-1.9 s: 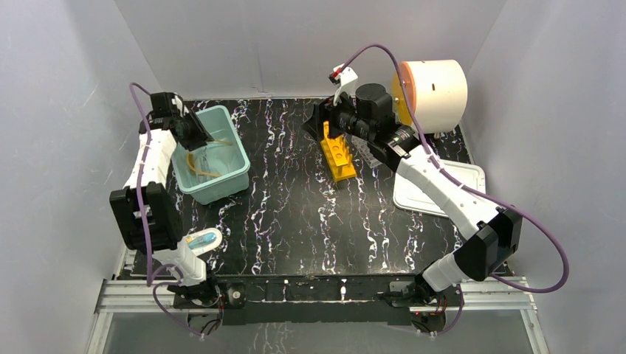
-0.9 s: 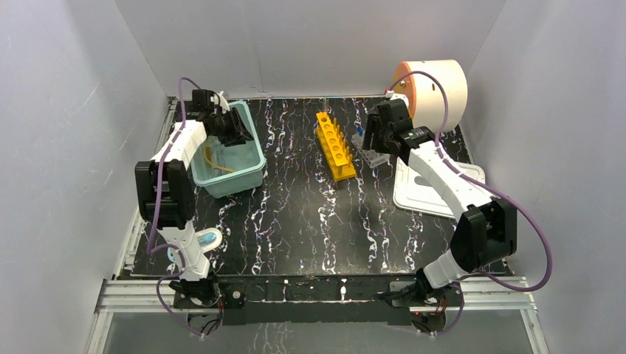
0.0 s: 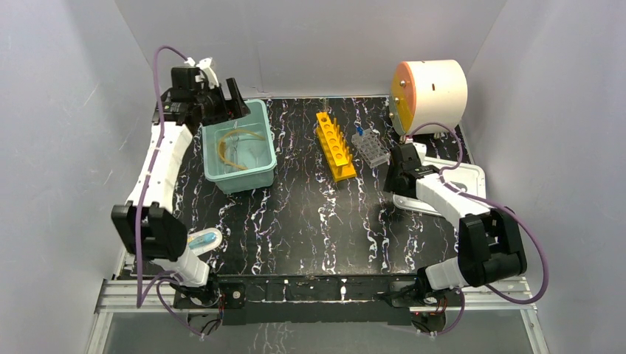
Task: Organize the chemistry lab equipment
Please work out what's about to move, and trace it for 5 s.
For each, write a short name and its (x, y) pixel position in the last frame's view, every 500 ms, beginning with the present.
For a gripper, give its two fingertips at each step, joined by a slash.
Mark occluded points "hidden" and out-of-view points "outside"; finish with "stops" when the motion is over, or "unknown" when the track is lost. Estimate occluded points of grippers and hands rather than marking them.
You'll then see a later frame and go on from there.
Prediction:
white bin lid: (439, 189) (439, 189) (438, 192) (434, 194) (426, 183) (417, 180) (404, 177) (395, 175) (391, 175) (381, 163) (342, 114)
robot's left gripper: (227, 117)/(250, 111) (216, 111)/(244, 105) (232, 108)/(255, 105) (264, 126)/(283, 123) (314, 162)/(332, 166) (359, 181)/(376, 190) (362, 186)/(378, 197) (375, 196)/(386, 205) (384, 200)/(386, 202) (362, 179)/(365, 180) (317, 129)/(319, 129)
robot's right gripper: (392, 189)/(408, 193) (391, 194)/(402, 196) (394, 194)/(395, 195) (394, 190)/(395, 191) (395, 160)/(396, 162) (397, 156)/(398, 158) (389, 145)/(389, 147) (386, 137)/(386, 139) (389, 136)/(388, 141) (395, 129)/(394, 148) (384, 92)/(393, 104)

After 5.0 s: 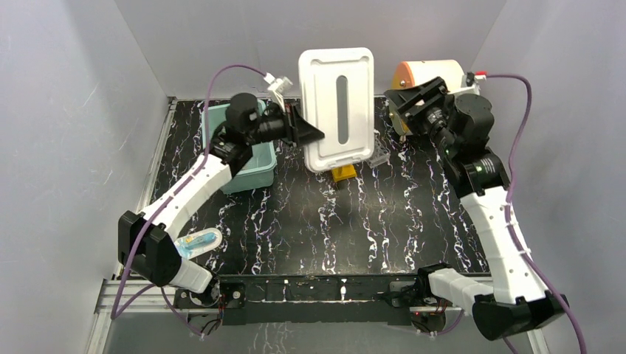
white bin lid: (337, 109) (274, 93) (238, 106) (233, 130) (231, 134) (232, 138) (234, 140) (235, 140) (238, 138) stops
robot's left gripper: (322, 133)/(324, 133) (266, 110)/(267, 109) (231, 123)/(232, 121) (226, 142)/(227, 139) (219, 150)/(221, 144) (199, 155)/(208, 142) (196, 159)/(204, 149) (202, 157)/(206, 152) (204, 149)/(207, 145) (202, 148)/(205, 144) (201, 157)/(210, 145)
robot's right gripper: (387, 92)/(395, 104) (361, 89)/(373, 95) (308, 110)/(323, 110) (285, 129)/(298, 127) (278, 142)/(291, 139) (274, 145)/(286, 142) (273, 147)/(284, 145) (273, 149)/(279, 148) (273, 151)/(277, 151) (273, 158)/(277, 157) (270, 153)/(275, 152)

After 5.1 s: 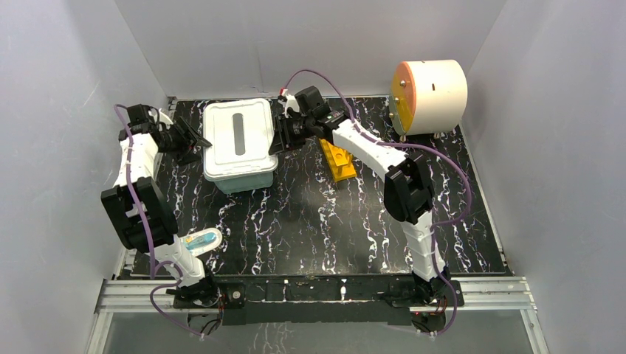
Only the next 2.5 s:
robot's left gripper: (201, 157)/(210, 145) (203, 155)/(207, 149) (200, 158)/(207, 149) (188, 153)/(204, 137) (192, 144)/(215, 130) (212, 162)/(232, 149)
robot's right gripper: (270, 152)/(275, 152) (269, 153)/(275, 152) (271, 153)/(279, 152) (277, 145)/(289, 144) (319, 138)/(345, 133) (383, 150)/(416, 152)

